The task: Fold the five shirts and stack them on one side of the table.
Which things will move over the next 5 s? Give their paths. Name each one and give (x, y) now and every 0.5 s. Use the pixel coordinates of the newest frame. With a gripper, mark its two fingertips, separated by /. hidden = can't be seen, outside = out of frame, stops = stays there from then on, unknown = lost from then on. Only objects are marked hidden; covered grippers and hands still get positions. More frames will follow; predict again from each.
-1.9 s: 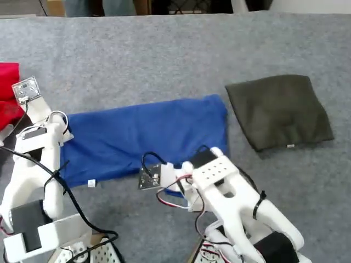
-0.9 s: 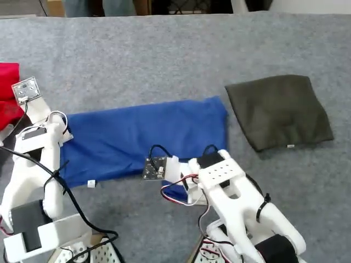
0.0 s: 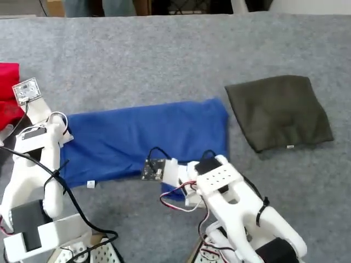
blue shirt: (146, 145) (145, 144) (142, 143) (141, 142) (141, 142) (141, 142) (141, 142) (141, 142) (145, 142) (162, 139) (179, 136)
left gripper: (65, 135)/(62, 138) (65, 135)/(62, 138) (65, 135)/(62, 138) (65, 135)/(62, 138) (65, 135)/(62, 138) (64, 137)/(56, 144) (64, 140)/(52, 150) (69, 146)/(60, 152) (82, 148)/(77, 150) (134, 132)/(129, 132) (186, 116)/(182, 115)
right gripper: (182, 187)/(183, 192) (179, 169)/(179, 174) (174, 150)/(175, 155) (172, 131)/(174, 139) (187, 117)/(186, 127) (201, 142)/(199, 151) (212, 167)/(208, 174) (211, 167)/(208, 174) (218, 168)/(215, 175) (252, 173)/(248, 179) (286, 179)/(281, 184)

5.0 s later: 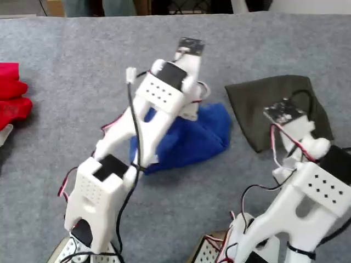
blue shirt: (179, 136) (185, 136) (187, 135) (186, 135) (186, 135) (188, 136) (189, 136) stops
left gripper: (186, 116)/(182, 115) (207, 119)/(203, 117) (182, 90)/(173, 88) (110, 88)/(101, 88) (79, 133)/(72, 136) (80, 153)/(73, 155) stops
right gripper: (286, 179)/(281, 184) (288, 180)/(283, 185) (275, 176)/(270, 181) (224, 146)/(219, 151) (190, 127)/(185, 131) (214, 144)/(209, 146) (200, 137)/(195, 141) (188, 129)/(183, 134) (184, 125)/(179, 130) (180, 122)/(175, 126) (200, 134)/(195, 138)

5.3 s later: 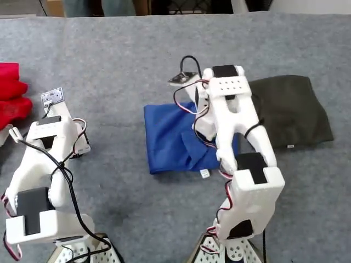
left gripper: (80, 155)/(73, 157) (80, 156)/(73, 158) (80, 157)/(73, 159) (80, 157)/(73, 159) (83, 156)/(76, 158) (104, 147)/(96, 149) (143, 123)/(129, 125) (149, 114)/(135, 115) (150, 118)/(138, 118) (149, 116)/(140, 116) (148, 114)/(143, 114)
right gripper: (212, 141)/(206, 145) (186, 127)/(181, 130) (203, 141)/(198, 144) (236, 151)/(231, 153) (258, 135)/(253, 139) (265, 157)/(259, 161) (265, 179)/(256, 182) (249, 170)/(238, 172) (245, 158)/(230, 159) (247, 154)/(233, 154) (250, 150)/(236, 150)

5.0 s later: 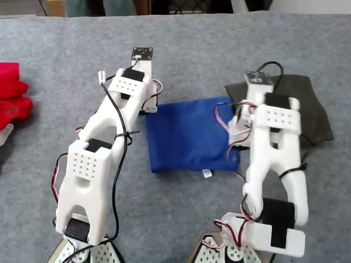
blue shirt: (192, 135) (192, 135) (192, 135) (192, 135) (191, 135) (191, 135) (196, 128) (221, 113) (251, 100) (279, 102) (288, 102)
left gripper: (148, 114)/(143, 114) (148, 114)/(143, 114) (148, 114)/(143, 114) (150, 114)/(141, 114) (151, 113)/(140, 114) (151, 113)/(140, 114) (112, 101)/(104, 104) (103, 99)/(96, 103) stops
right gripper: (250, 150)/(236, 150) (239, 154)/(219, 153) (236, 152)/(218, 151) (227, 150)/(209, 150) (221, 150)/(206, 150) (218, 151)/(211, 152) (225, 136)/(220, 137) (245, 116)/(240, 117) (272, 99)/(267, 100) (309, 100)/(304, 100) (317, 102)/(311, 102)

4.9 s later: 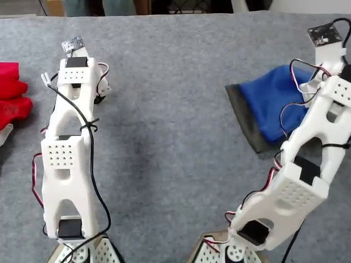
blue shirt: (287, 102) (288, 104) (289, 106) stops
right gripper: (319, 102)/(313, 101) (310, 103)/(303, 103) (300, 105)/(292, 104) (309, 94)/(300, 92) (320, 112)/(312, 110) (309, 92)/(302, 90) (278, 78)/(271, 77) (266, 73)/(258, 71) (267, 73)/(259, 72) (270, 76)/(262, 74) (271, 77)/(264, 76)

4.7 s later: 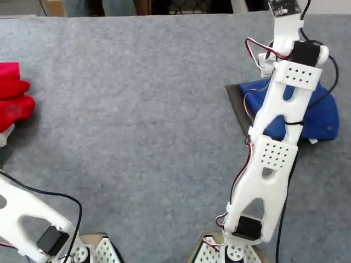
red shirt: (13, 96) (15, 96) (18, 91) (141, 90) (114, 140) (106, 145) (100, 147) (100, 146) (103, 145) (117, 141) (127, 139)
left gripper: outside outside outside (90, 32)/(112, 36) (94, 84)/(88, 86) (58, 125)/(53, 128) (42, 139)/(37, 141) (42, 140)/(37, 142) (47, 137)/(42, 139) (69, 125)/(64, 127) (86, 119)/(81, 121)
right gripper: (271, 77)/(264, 76) (271, 77)/(264, 76) (271, 77)/(264, 76) (273, 75)/(265, 73) (276, 63)/(268, 62) (199, 91)/(191, 96) (161, 154)/(156, 162) (139, 165)/(137, 175) (143, 152)/(140, 156) (183, 120)/(178, 123) (206, 115)/(199, 119)

